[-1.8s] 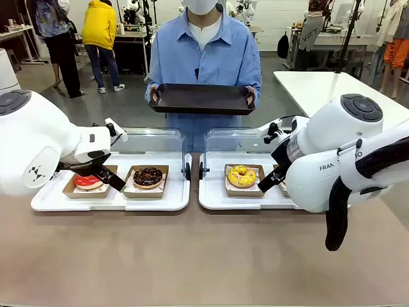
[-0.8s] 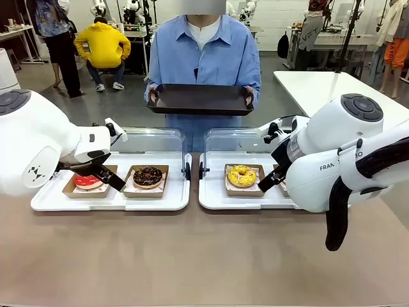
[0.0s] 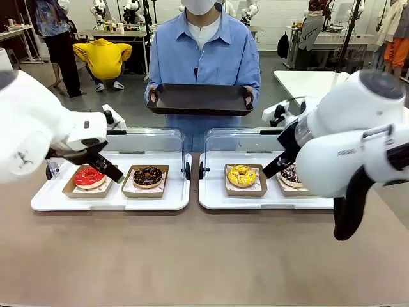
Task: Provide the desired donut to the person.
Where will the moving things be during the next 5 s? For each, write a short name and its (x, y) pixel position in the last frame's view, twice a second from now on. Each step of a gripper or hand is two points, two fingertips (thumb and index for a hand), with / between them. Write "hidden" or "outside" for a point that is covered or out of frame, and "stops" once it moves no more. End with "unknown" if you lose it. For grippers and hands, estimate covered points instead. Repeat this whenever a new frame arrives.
hand on the left: (153, 88)/(154, 101) (153, 87)/(154, 100) (154, 87)/(155, 99) (154, 86)/(155, 98) (154, 85)/(155, 97) (153, 84)/(154, 97) (153, 85)/(153, 98) (153, 85)/(154, 98) (148, 82)/(147, 95) (136, 78)/(130, 89) (123, 73)/(113, 83)
robot's left gripper: (120, 180)/(100, 165) (96, 156)/(74, 138) (88, 147)/(63, 128) (89, 149)/(65, 130) (83, 144)/(79, 130) (13, 127)/(45, 108) outside/(12, 89) outside outside outside outside
robot's right gripper: (289, 160)/(266, 175) (319, 140)/(293, 157) (327, 128)/(300, 146) (327, 130)/(300, 148) (329, 121)/(317, 136) (367, 107)/(382, 117) (387, 101)/outside (399, 109)/outside stops

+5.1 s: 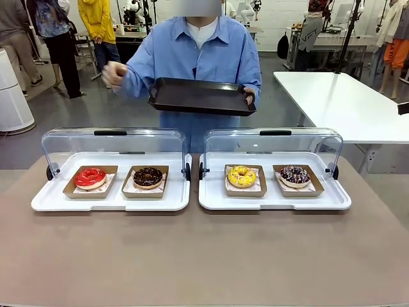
black serving tray: (202, 97) (202, 93) (199, 92) (196, 90) (195, 90) (194, 91) (195, 92) (196, 94) stops
hand on the left: (121, 72)/(109, 82) (65, 90)/(52, 97) (67, 95)/(58, 108) (70, 100)/(64, 118) (74, 102)/(68, 122) (78, 101)/(73, 122) (82, 101)/(78, 122) (85, 102)/(81, 123) stops
hand on the right: (245, 90)/(248, 104) (245, 86)/(249, 100) (243, 83)/(247, 98) (241, 81)/(245, 96) (240, 81)/(244, 95) (241, 82)/(244, 96) (242, 83)/(245, 97) stops
robot's left gripper: outside outside outside outside outside (8, 131)/(13, 111) (31, 174)/(43, 149) (46, 190)/(59, 168) (46, 190)/(60, 168) (49, 191)/(63, 170) (68, 200)/(83, 180)

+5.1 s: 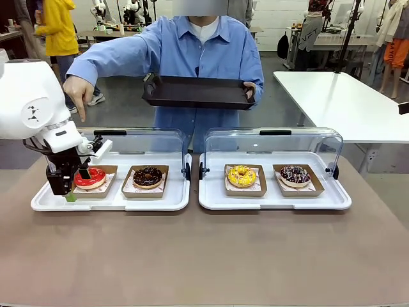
red donut in paper box: (90, 181) (90, 181) (90, 181) (90, 181) (90, 181) (91, 180) (91, 179) (86, 181) (63, 188) (40, 177) (36, 139)
hand on the left: (88, 102)/(84, 122) (88, 102)/(84, 122) (88, 101)/(85, 121) (89, 102)/(85, 121) (89, 102)/(85, 122) (89, 101)/(85, 121) (89, 100)/(85, 120) (87, 98)/(81, 115) (126, 92)/(121, 106) (151, 84)/(150, 100) (154, 87)/(149, 98)
robot's left gripper: (71, 201)/(86, 180) (82, 201)/(96, 182) (89, 200)/(102, 182) (94, 201)/(105, 182) (99, 199)/(103, 193) (101, 196)/(102, 194) (100, 195)/(101, 195) (98, 195)/(98, 195) (75, 201)/(75, 201) (51, 192)/(51, 191) (48, 154)/(48, 153)

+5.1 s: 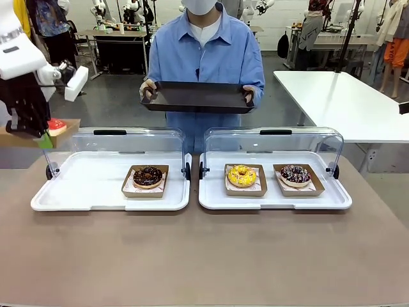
red donut in paper box: (35, 132) (35, 129) (35, 130) (35, 130) (41, 126) (73, 106) (105, 85) (125, 82) (138, 92) (149, 100) (150, 105)
black serving tray: (197, 97) (197, 98) (192, 103) (189, 111) (187, 116) stops
hand on the left: (155, 87)/(149, 98) (153, 88)/(146, 99) (144, 94)/(136, 105) (138, 100)/(130, 112) (136, 103)/(128, 116) (135, 103)/(128, 116) stops
hand on the right: (244, 88)/(247, 101) (244, 86)/(248, 100) (244, 90)/(250, 105) (243, 98)/(251, 113) (242, 104)/(250, 120) stops
robot's left gripper: (48, 147)/(48, 147) (48, 144)/(48, 144) (49, 144)/(49, 144) (49, 144)/(49, 144) (49, 144)/(49, 144) (54, 128)/(55, 127) (104, 96)/(104, 95) (150, 91)/(150, 91) (160, 100)/(161, 99) (163, 108)/(163, 107) (163, 114)/(164, 113)

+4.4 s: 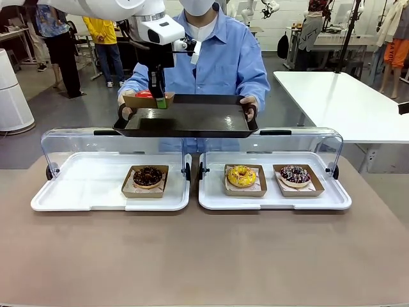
red donut in paper box: (148, 99) (150, 104) (151, 110) (153, 112) (153, 112) (153, 111) (150, 110) (149, 109) (152, 103) (157, 101) (162, 99)
black serving tray: (186, 116) (185, 118) (185, 119) (186, 120) (187, 119) (186, 118) (184, 117) (183, 115) (185, 109) (189, 107) (192, 104)
hand on the left: (134, 101)/(127, 117) (133, 102)/(126, 118) (132, 102)/(125, 118) (133, 103)/(126, 119) (132, 102)/(126, 119) (131, 101)/(126, 117) (129, 101)/(124, 116) (128, 100)/(123, 116) (132, 95)/(127, 111) (137, 94)/(133, 109) (141, 92)/(140, 107)
hand on the right: (241, 101)/(249, 120) (241, 103)/(249, 121) (240, 105)/(249, 123) (242, 106)/(250, 124) (242, 105)/(250, 123) (241, 103)/(249, 121) (239, 102)/(246, 119) (237, 100)/(244, 117) (237, 94)/(245, 111) (237, 93)/(245, 108) (237, 92)/(244, 106)
robot's left gripper: (163, 107)/(163, 107) (163, 112)/(164, 112) (160, 119)/(164, 104) (161, 119)/(164, 105) (160, 118)/(164, 102) (153, 119)/(159, 103) (90, 143)/(106, 122) (47, 164)/(66, 139) (50, 163)/(69, 138) (47, 157)/(68, 134) (14, 130)/(37, 106)

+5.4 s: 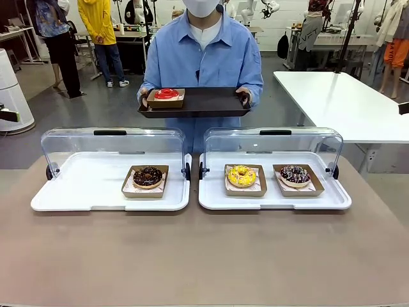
red donut in paper box: (166, 98) (167, 97) (167, 97) (164, 97) (161, 96) (159, 95) (158, 95) (157, 97) (158, 97) (161, 97) (165, 96)
black serving tray: (194, 102) (195, 102) (194, 102) (192, 102) (188, 101) (185, 100) (185, 100) (184, 101) (185, 102) (188, 102) (192, 102)
hand on the left: (145, 91)/(145, 106) (146, 91)/(146, 105) (146, 91)/(146, 105) (145, 91)/(144, 104) (144, 91)/(141, 103) (142, 90)/(138, 102) (141, 90)/(137, 103) (139, 91)/(136, 104) (140, 91)/(137, 105) (143, 91)/(140, 104) (147, 90)/(144, 103)
hand on the right: (237, 91)/(244, 104) (237, 91)/(245, 104) (237, 91)/(244, 104) (243, 85)/(246, 103) (251, 65)/(250, 76) (244, 98)/(248, 117) (240, 101)/(243, 123) (236, 104)/(240, 126) (237, 103)/(241, 125) (240, 102)/(242, 123) (244, 101)/(244, 119)
robot's left gripper: outside/(19, 118) outside/(11, 123) stops
robot's right gripper: (402, 110)/outside (402, 110)/outside (402, 110)/outside (402, 110)/outside (402, 110)/outside (402, 110)/outside (402, 110)/outside (402, 110)/outside (380, 114)/(400, 127) (316, 118)/(330, 136) (289, 143)/(294, 166)

